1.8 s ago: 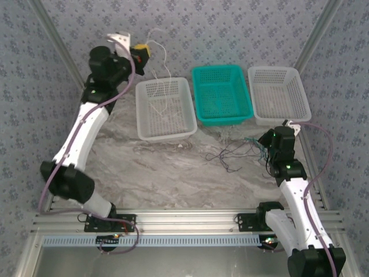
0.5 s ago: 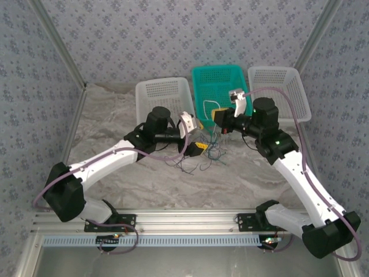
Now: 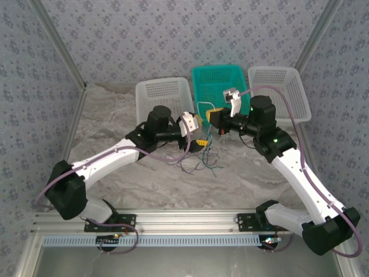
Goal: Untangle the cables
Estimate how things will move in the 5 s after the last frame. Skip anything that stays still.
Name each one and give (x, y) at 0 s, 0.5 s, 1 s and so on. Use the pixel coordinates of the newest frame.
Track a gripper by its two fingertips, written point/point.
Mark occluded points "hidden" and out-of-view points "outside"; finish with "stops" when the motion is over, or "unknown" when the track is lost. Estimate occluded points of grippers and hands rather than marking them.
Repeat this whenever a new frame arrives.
white cable: (208, 122) (209, 122) (219, 116) (229, 113) (251, 125) (228, 120) (220, 118) (221, 116) (224, 114) (227, 111) (239, 117)
thin black cable: (188, 162) (189, 160) (190, 159) (193, 157) (212, 160) (210, 160) (205, 159) (203, 158) (202, 157) (201, 156) (201, 152)
thin black cable: (205, 157) (206, 154) (213, 155) (214, 145) (234, 154) (230, 157) (230, 156) (227, 154) (223, 153) (219, 152) (216, 139)
green cable: (207, 152) (209, 148) (217, 147) (221, 141) (243, 143) (226, 148) (226, 147) (224, 145) (221, 143) (217, 141) (223, 125)
green cable: (208, 155) (210, 151) (218, 151) (223, 144) (239, 148) (226, 152) (230, 151) (228, 149) (223, 147) (219, 145) (223, 127)
robot's left gripper: (202, 123)/(207, 141) (203, 114)/(208, 134) (207, 130)/(207, 130) (200, 128)/(200, 128) (190, 130)/(190, 130) (203, 122)/(207, 137) (214, 127)/(216, 142) (217, 128)/(218, 137) (217, 132)/(217, 134) (211, 128)/(211, 128) (189, 120)/(189, 121)
robot's right gripper: (207, 114)/(207, 113) (207, 114)/(207, 114) (219, 107)/(219, 106) (237, 105)/(237, 105) (260, 112)/(260, 112) (227, 110)/(227, 110) (217, 111)/(218, 111) (215, 110)/(215, 110) (215, 110)/(215, 109) (234, 104)/(234, 104) (249, 111)/(249, 112)

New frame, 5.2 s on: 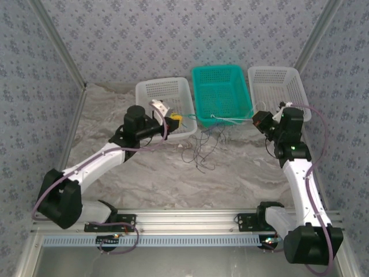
white cable: (240, 117) (242, 128) (267, 154) (262, 130) (224, 110) (228, 113) (232, 116) (239, 118) (258, 117) (261, 109) (203, 85)
thin black cable: (201, 151) (189, 152) (192, 163) (211, 170) (191, 162) (190, 162) (189, 163) (185, 162) (170, 155) (158, 150) (159, 155)
thin black cable: (212, 137) (206, 139) (211, 148) (228, 159) (205, 148) (201, 148) (198, 149) (190, 150) (164, 153) (143, 157) (146, 166)
green cable: (219, 120) (199, 121) (226, 143) (235, 149) (214, 139) (213, 136) (212, 134) (204, 131) (169, 129) (144, 127) (154, 132)
green cable: (218, 121) (193, 123) (219, 143) (228, 150) (205, 143) (205, 140) (205, 137) (198, 135) (164, 137) (139, 139) (146, 142)
robot's left gripper: (181, 117)/(181, 117) (159, 114)/(160, 114) (128, 113)/(128, 113) (157, 122)/(161, 126) (204, 128)/(210, 141) (212, 135)/(215, 144) (211, 140)/(211, 140) (195, 133)/(195, 133) (157, 129)/(157, 129) (137, 132)/(137, 132) (149, 136)/(149, 136)
robot's right gripper: (256, 115)/(256, 115) (266, 130)/(266, 130) (284, 141)/(284, 141) (256, 119)/(256, 119) (227, 101)/(227, 101) (222, 102)/(222, 102) (227, 99)/(227, 99) (259, 114)/(259, 114) (289, 119)/(289, 120) (279, 97)/(279, 97) (206, 61)/(206, 61)

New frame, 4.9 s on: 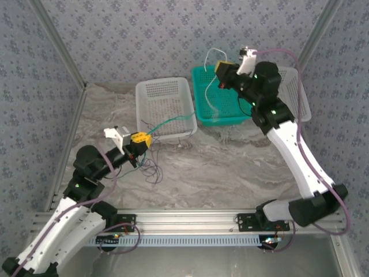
white cable: (214, 80) (172, 100) (168, 104) stops
thin black cable: (158, 155) (163, 156) (162, 159) (160, 162) (163, 161) (183, 150) (219, 112) (231, 89) (221, 92) (217, 92) (218, 89)
thin black cable: (147, 163) (142, 174) (139, 175) (136, 176) (138, 176) (137, 172) (142, 169) (151, 170) (157, 171) (162, 170) (165, 168)
green cable: (156, 129) (148, 140) (146, 135) (144, 129) (146, 127) (150, 124) (162, 126) (174, 132) (184, 135) (192, 134) (196, 128)
green cable: (148, 141) (140, 146) (137, 141) (135, 136) (137, 134) (141, 132) (151, 133) (163, 137) (173, 140) (181, 138) (186, 133)
robot's left gripper: (150, 135)/(150, 135) (141, 141)/(141, 141) (142, 134)/(142, 134) (136, 133)/(136, 133) (136, 132)/(136, 132) (142, 129)/(142, 129) (151, 128)/(151, 128) (166, 135)/(166, 135) (178, 140)/(178, 140) (186, 136)/(186, 136) (190, 129)/(190, 129)
robot's right gripper: (219, 63)/(219, 63) (173, 76)/(178, 77) (177, 97)/(192, 97) (160, 142)/(178, 144) (160, 150)/(161, 150) (173, 132)/(173, 132) (218, 73)/(219, 73) (240, 24)/(240, 24) (211, 77)/(222, 82) (235, 70)/(250, 78) (214, 118)/(225, 125)

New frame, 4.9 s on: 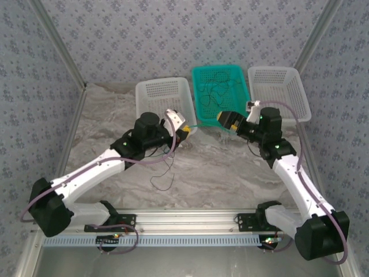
thin black cable: (165, 168) (166, 165) (168, 162) (174, 158) (177, 157) (192, 150) (203, 145) (199, 141) (195, 137) (163, 126) (138, 102)
green cable: (197, 129) (187, 123) (180, 117) (186, 116) (193, 114) (208, 110) (225, 107) (249, 116) (274, 125) (283, 131) (286, 136)
green cable: (187, 134) (178, 131) (172, 128) (178, 128) (186, 127) (200, 122) (216, 118) (240, 123) (264, 128) (271, 135) (272, 141)
robot's left gripper: (189, 129)/(189, 129) (192, 126)/(192, 126) (176, 113)/(176, 113) (188, 118)/(188, 118) (185, 118)/(191, 124) (182, 138)/(189, 148) (205, 149)/(210, 158) (204, 155)/(204, 155) (179, 138)/(179, 138) (140, 102)/(140, 102) (136, 83)/(136, 83)
robot's right gripper: (218, 116)/(230, 123) (196, 118)/(205, 121) (208, 121)/(217, 122) (188, 111)/(194, 113) (193, 105)/(193, 105) (217, 94)/(217, 95) (218, 96)/(219, 96) (236, 93)/(236, 94) (289, 108)/(289, 109) (300, 126)/(300, 126) (298, 126)/(298, 127)

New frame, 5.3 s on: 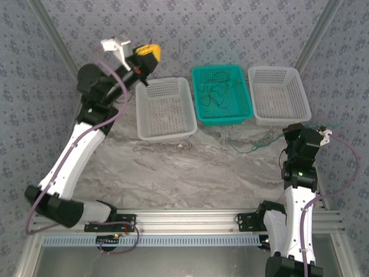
thin black cable: (159, 62) (206, 62) (212, 96) (212, 98) stops
green cable: (285, 135) (284, 134) (283, 136) (276, 129) (269, 121) (262, 114) (261, 113) (259, 111) (253, 127) (246, 143) (239, 158)
green cable: (272, 141) (270, 141) (270, 143) (264, 136) (258, 130) (251, 123) (251, 122) (250, 120) (242, 133) (235, 145) (227, 158)
robot's left gripper: (157, 48)/(157, 48) (209, 27)/(209, 27) (217, 62)/(223, 64) (206, 66)/(219, 72) (176, 81)/(193, 93) (183, 126)/(194, 132) (202, 136)/(209, 136) (203, 135)/(204, 135) (199, 125)/(199, 125) (194, 138)/(194, 138) (194, 140)/(194, 140)
robot's right gripper: (296, 125)/(296, 125) (294, 124)/(295, 125) (295, 124)/(295, 125) (294, 124)/(294, 124) (282, 117)/(283, 118) (264, 102)/(264, 103) (258, 100)/(258, 100) (260, 98)/(260, 98) (241, 130)/(244, 137) (248, 153)/(257, 169) (222, 137)/(234, 144)

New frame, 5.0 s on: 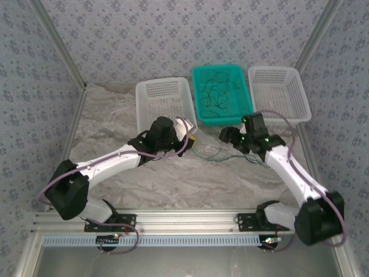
green cable: (239, 158) (239, 159) (239, 157) (244, 149) (255, 141) (267, 145) (266, 141) (266, 132) (269, 106) (275, 102) (280, 110)
green cable: (227, 158) (227, 159) (226, 156) (221, 146) (214, 139) (206, 140) (201, 143) (200, 147) (214, 158) (220, 163) (220, 162)
robot's left gripper: (194, 140)/(194, 140) (192, 142)/(192, 142) (192, 141)/(192, 141) (178, 134)/(178, 134) (169, 132)/(169, 132) (156, 131)/(156, 131) (122, 132)/(122, 132) (159, 144)/(159, 144) (177, 145)/(177, 145) (178, 143)/(178, 143) (177, 141)/(177, 141)
robot's right gripper: (222, 136)/(233, 143) (211, 147)/(220, 152) (213, 151)/(215, 152) (231, 136)/(232, 137) (250, 137)/(250, 138) (268, 142)/(269, 142) (285, 145)/(285, 146) (258, 122)/(258, 122) (261, 95)/(261, 95) (285, 89)/(285, 89) (270, 82)/(282, 93)

